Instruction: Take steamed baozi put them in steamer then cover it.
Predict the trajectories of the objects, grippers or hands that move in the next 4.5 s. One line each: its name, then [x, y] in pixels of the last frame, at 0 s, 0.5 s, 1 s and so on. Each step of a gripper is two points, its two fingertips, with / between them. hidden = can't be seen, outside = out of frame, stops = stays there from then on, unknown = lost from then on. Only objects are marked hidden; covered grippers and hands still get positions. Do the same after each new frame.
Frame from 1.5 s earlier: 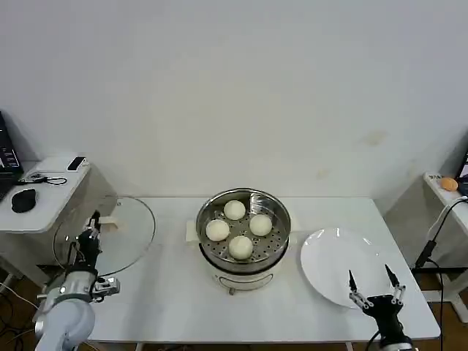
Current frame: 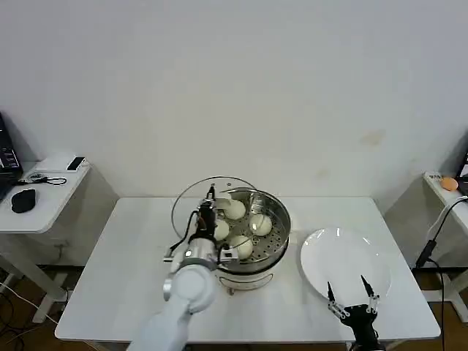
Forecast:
glass lid with white handle: [218, 214] [227, 218] [236, 223] [244, 226] stops
robot's left gripper: [214, 191]/[214, 191] [237, 195]/[237, 195] [244, 200]/[244, 200] [246, 203]/[246, 203] [247, 194]/[248, 213] [243, 196]/[245, 215] [208, 207]/[219, 226] [123, 240]/[153, 247] [102, 275]/[135, 274] [104, 282]/[135, 282]
robot's right gripper: [331, 279]/[359, 274] [328, 279]/[356, 274] [326, 281]/[354, 275] [324, 281]/[352, 276] [322, 282]/[349, 276] [320, 284]/[347, 277] [320, 287]/[347, 280] [320, 289]/[347, 282] [316, 296]/[341, 288] [306, 298]/[331, 290]

